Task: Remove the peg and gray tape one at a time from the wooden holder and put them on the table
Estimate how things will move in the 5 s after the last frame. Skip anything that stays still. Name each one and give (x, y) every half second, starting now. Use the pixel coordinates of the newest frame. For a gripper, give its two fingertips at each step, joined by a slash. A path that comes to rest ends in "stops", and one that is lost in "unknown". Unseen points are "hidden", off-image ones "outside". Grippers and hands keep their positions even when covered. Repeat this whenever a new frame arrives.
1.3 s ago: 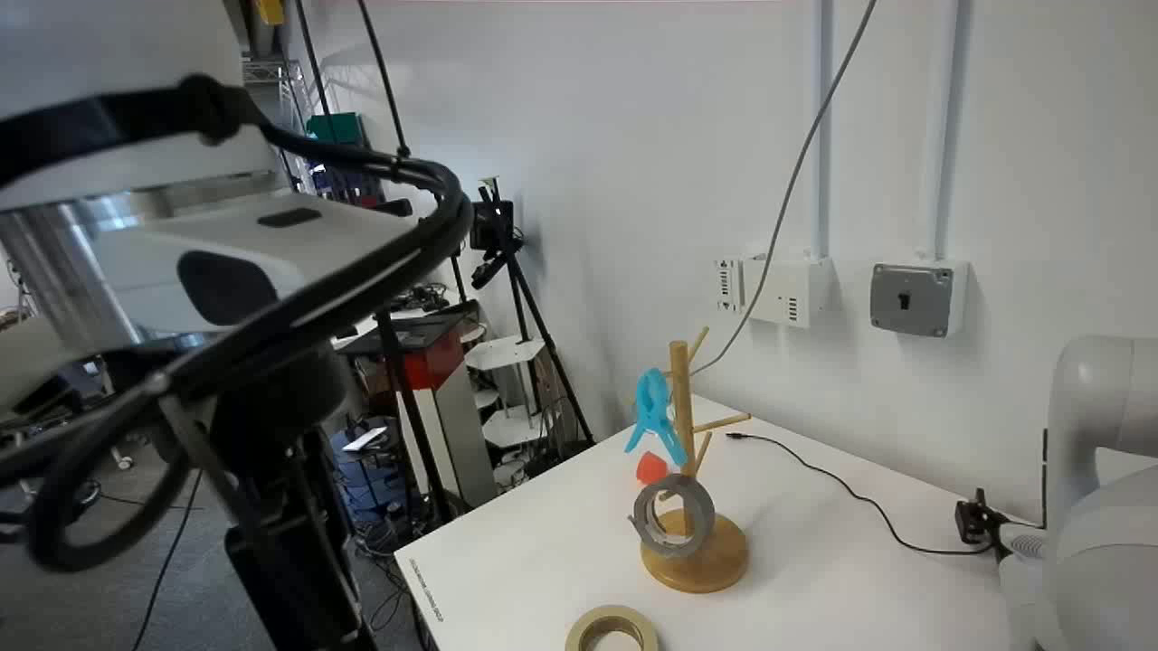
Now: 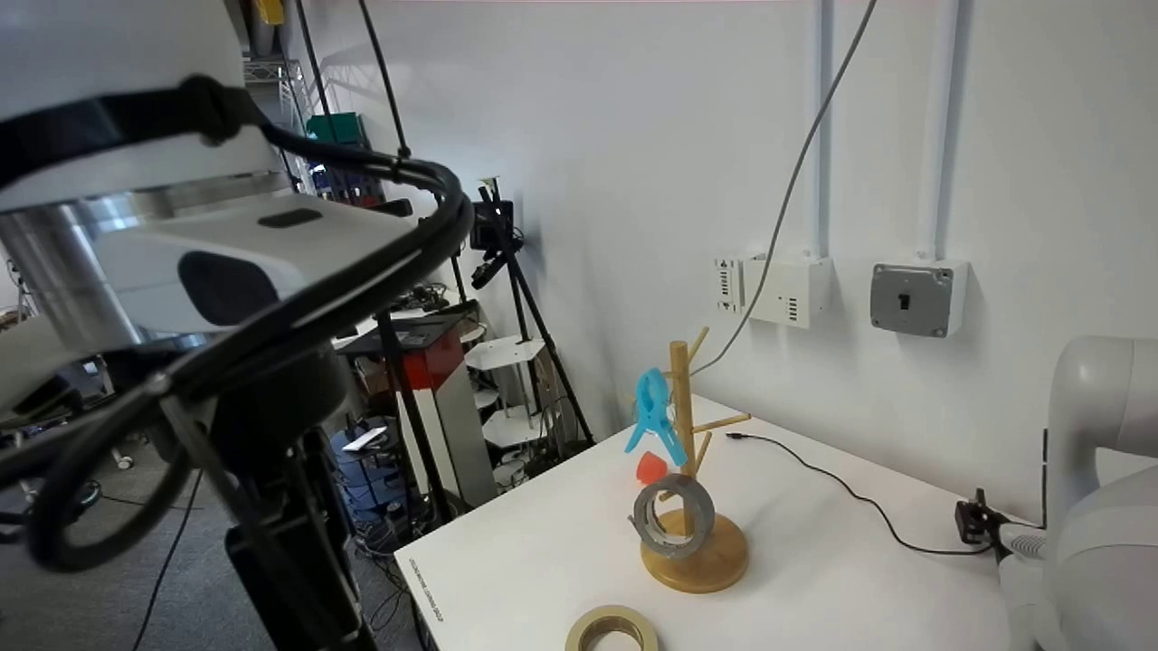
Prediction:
gripper: outside/(341, 548) outside/(344, 550) (481, 601)/(435, 524) (557, 509)/(499, 467) (560, 504)/(502, 464) (580, 486)/(522, 451) (615, 470)/(558, 444) (631, 443)/(578, 418) (648, 425)/(595, 403) (669, 415)/(614, 397) (677, 387)/(621, 374)

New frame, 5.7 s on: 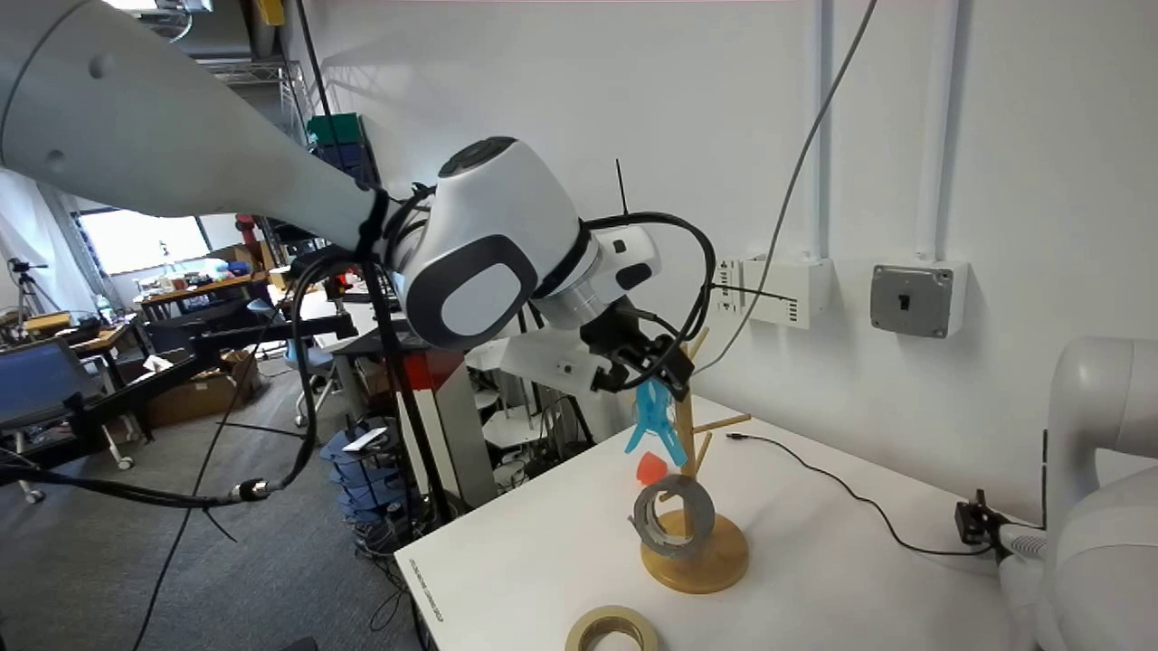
blue plastic peg: (655, 416) (655, 416) (655, 416) (654, 417) (652, 418) (651, 413) (633, 408) (623, 433) (640, 498) (672, 573) (708, 616)
gripper: (682, 394)/(627, 380) (682, 398)/(627, 384) (682, 406)/(627, 391) (679, 413)/(634, 400) (674, 414)/(641, 404) (676, 410)/(642, 401) (661, 406)/(626, 395) (649, 417)/(613, 404) (670, 506)/(630, 484) (704, 587)/(663, 554) (749, 620)/(709, 582)

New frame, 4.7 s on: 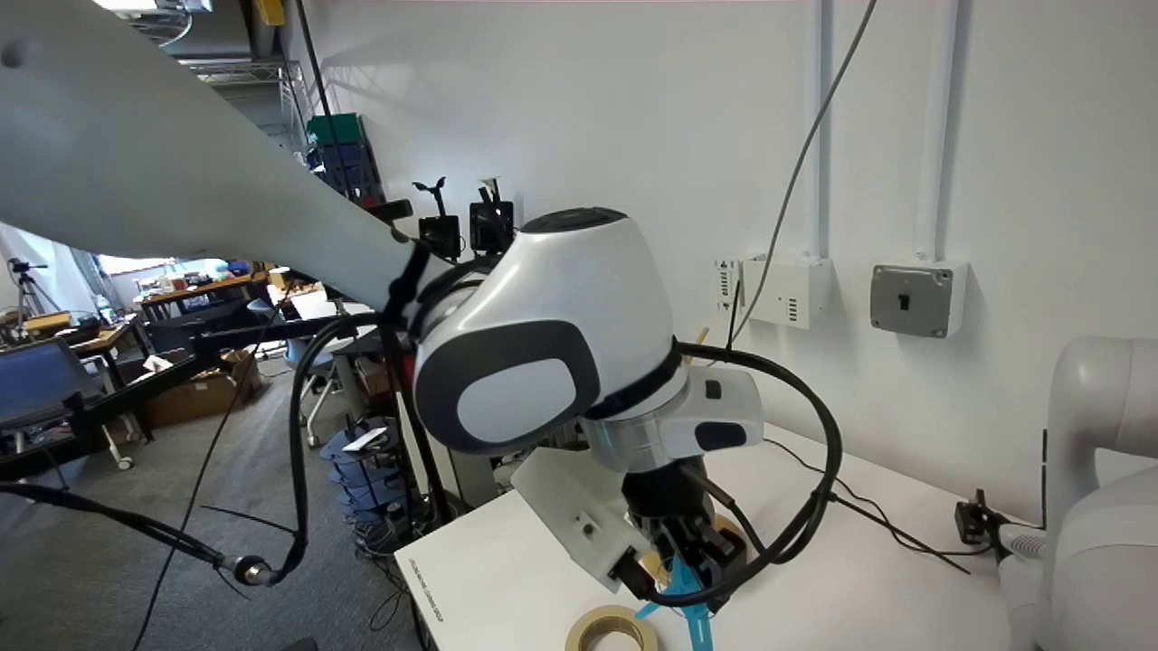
blue plastic peg: (682, 599) (721, 625) (755, 647) hidden hidden hidden hidden hidden hidden hidden hidden
gripper: (718, 603)/(678, 568) (762, 632)/(724, 594) outside/(755, 643) outside outside outside/(761, 625) (759, 587)/(705, 533) (701, 547)/(653, 502) (669, 532)/(625, 491) (668, 533)/(623, 492) (655, 540)/(615, 498)

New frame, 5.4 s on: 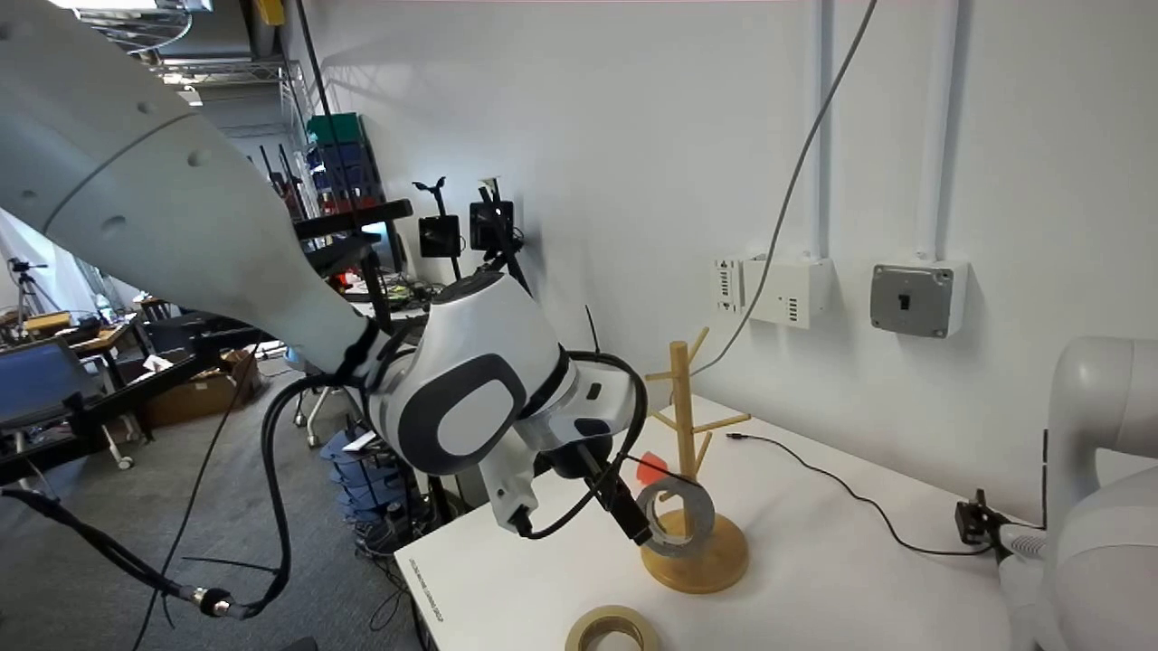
gray tape roll: (673, 515) (673, 515) (673, 515) (673, 515) (673, 515) (672, 511) (672, 506) (667, 499) (651, 491) (627, 489) (631, 490)
gripper: (643, 535)/(610, 492) (634, 526)/(609, 482) (633, 520)/(612, 477) (644, 513)/(622, 473) (653, 510)/(630, 472) (652, 502)/(642, 486) (654, 493)/(648, 485) (653, 485)/(648, 478) (634, 475)/(629, 467) (609, 475)/(605, 466) (612, 470)/(607, 461)

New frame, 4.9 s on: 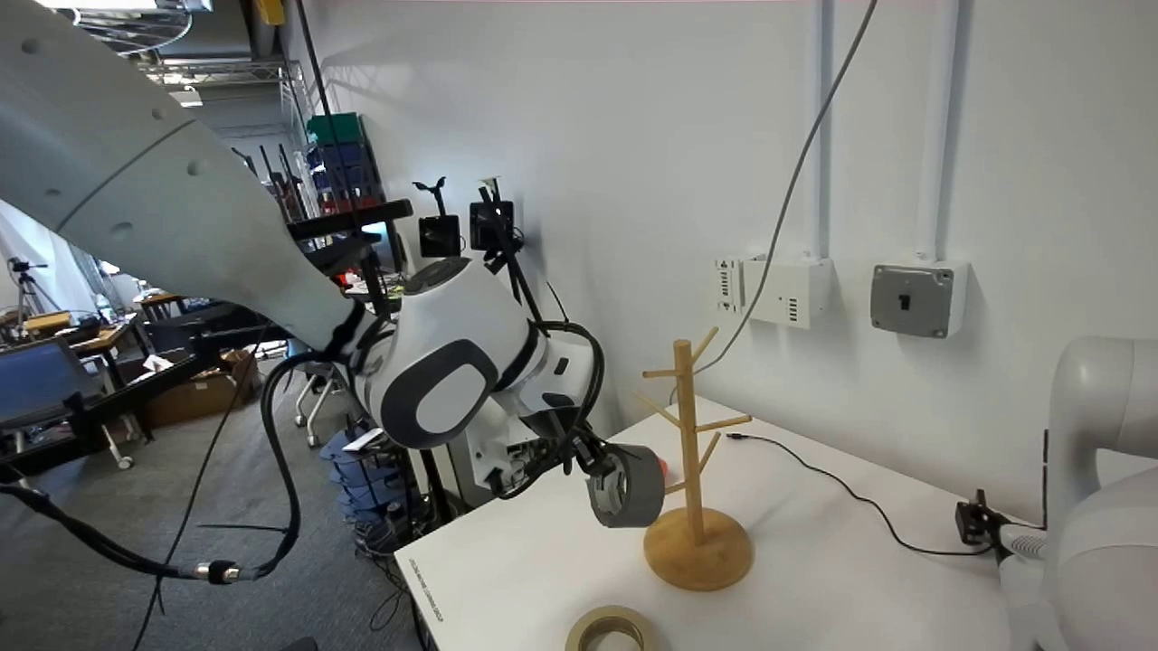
gray tape roll: (626, 486) (645, 498) (684, 544) (721, 592) (733, 620) (744, 638) (746, 638) (743, 630) stops
gripper: (609, 470)/(604, 461) (627, 478)/(622, 468) (664, 518)/(659, 506) (705, 562)/(701, 548) (719, 586)/(717, 572) (734, 618)/(733, 603) (723, 614)/(724, 600) (721, 616)/(724, 594) (733, 631)/(737, 570) (767, 627)/(757, 556) (736, 581)/(719, 513)

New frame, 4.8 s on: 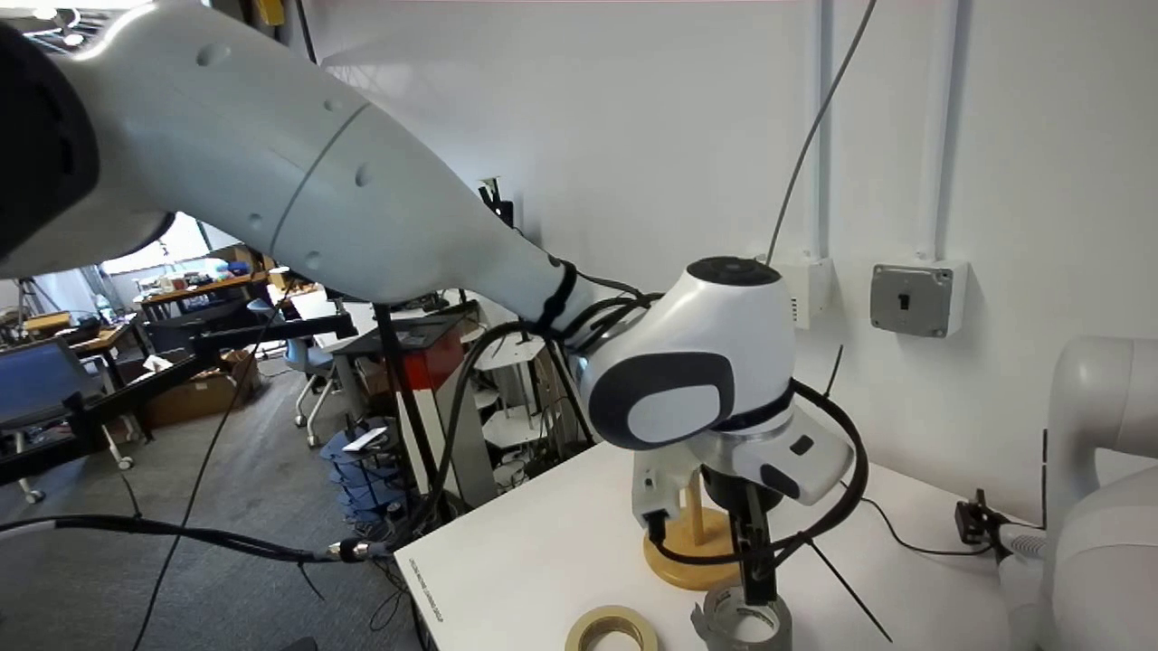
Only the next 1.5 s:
gripper: (757, 603)/(741, 533) (687, 545)/(672, 481) (644, 477)/(620, 424) (617, 463)/(594, 413)

